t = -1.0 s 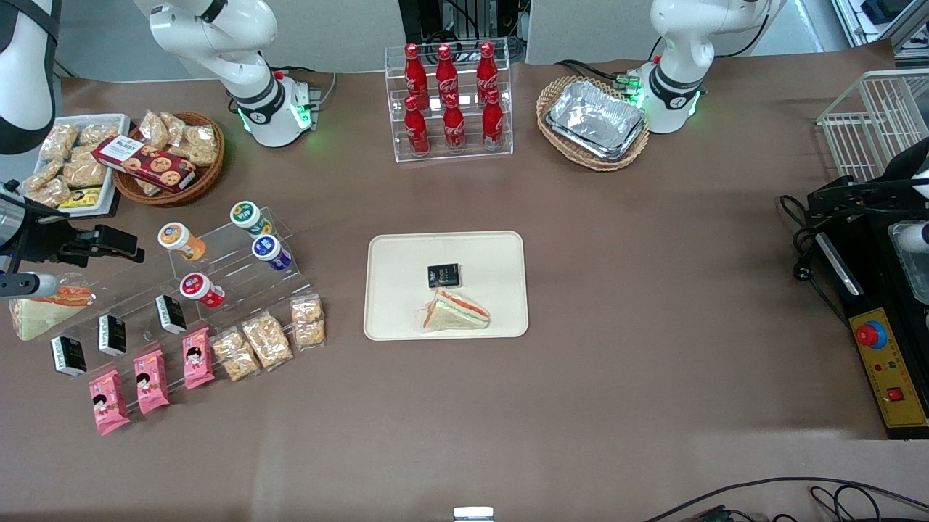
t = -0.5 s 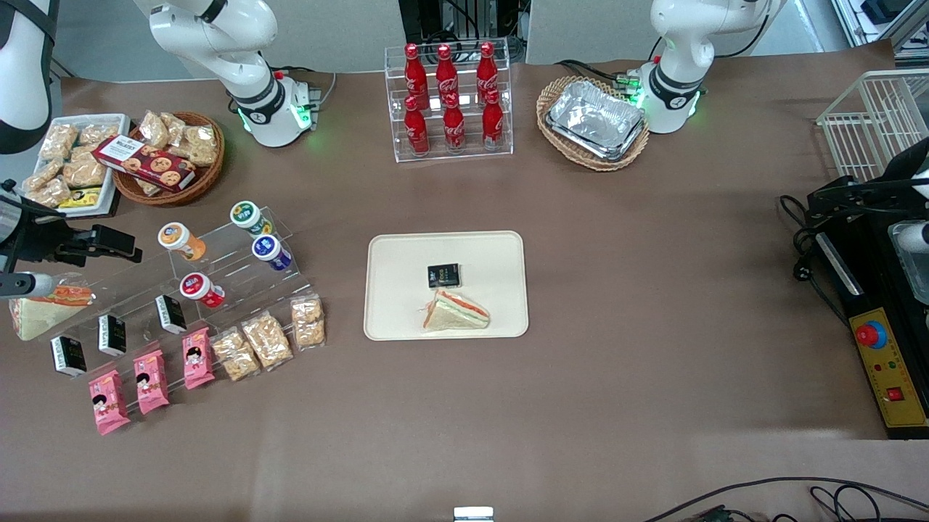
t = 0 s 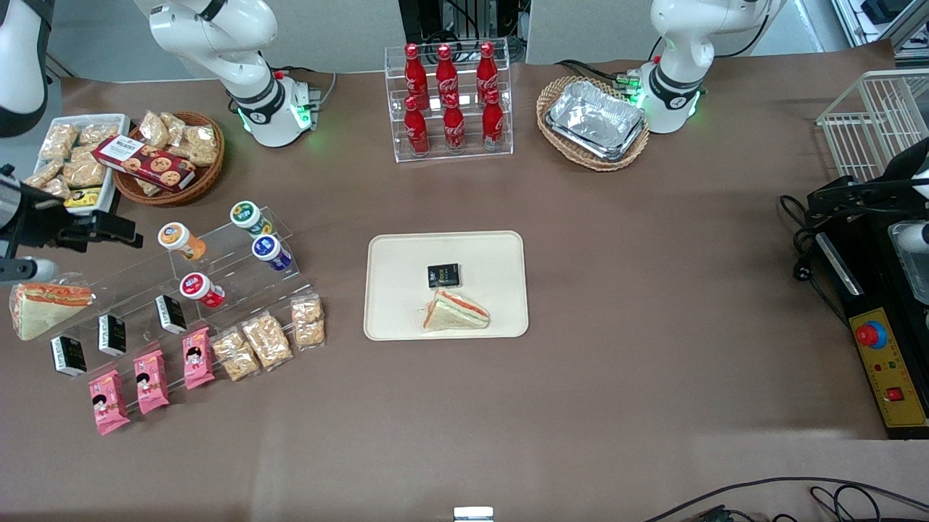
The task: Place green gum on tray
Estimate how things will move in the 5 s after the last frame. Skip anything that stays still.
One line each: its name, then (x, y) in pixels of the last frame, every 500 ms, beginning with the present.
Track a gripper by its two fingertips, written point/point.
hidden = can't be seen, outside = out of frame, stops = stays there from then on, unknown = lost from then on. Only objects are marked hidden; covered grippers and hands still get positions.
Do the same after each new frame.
green-lidded gum bottle: (251, 219) (251, 219) (251, 219) (251, 219) (251, 219) (243, 215) (225, 205) (206, 195) (204, 190) (239, 197) (326, 220)
gripper: (91, 247)/(142, 242) (119, 211)/(167, 210) (176, 201)/(218, 201) (203, 214)/(243, 214) (224, 214)/(263, 215) (232, 217)/(265, 217) (236, 219)/(260, 220) (197, 202)/(223, 202) (162, 175)/(190, 174) (214, 190)/(243, 190) (312, 213)/(339, 214)

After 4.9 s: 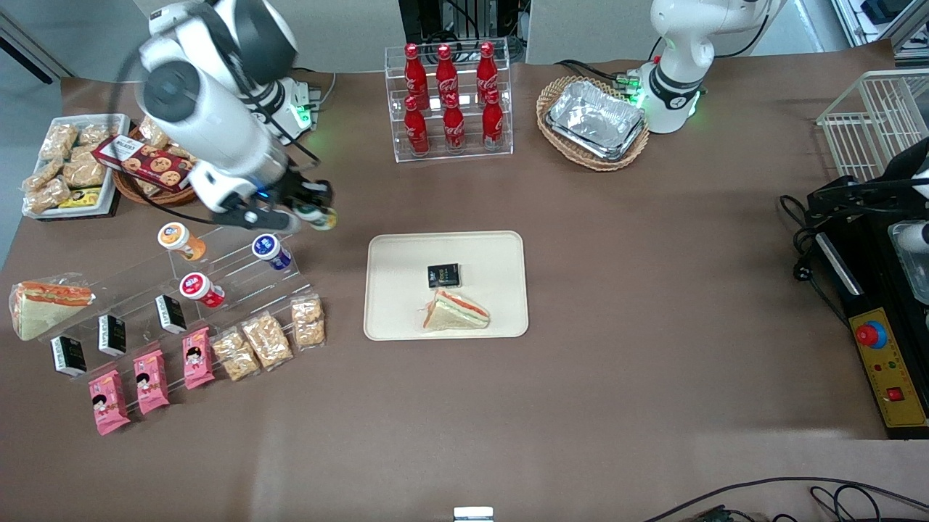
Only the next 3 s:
green-lidded gum bottle: (316, 215) (373, 244) (385, 249) (392, 252) stops
gripper: (299, 207)/(327, 209) (360, 240)/(385, 241) (375, 245)/(399, 247) (380, 250)/(402, 252) (380, 252)/(407, 256) (342, 258)/(379, 264) (245, 255)/(288, 256)

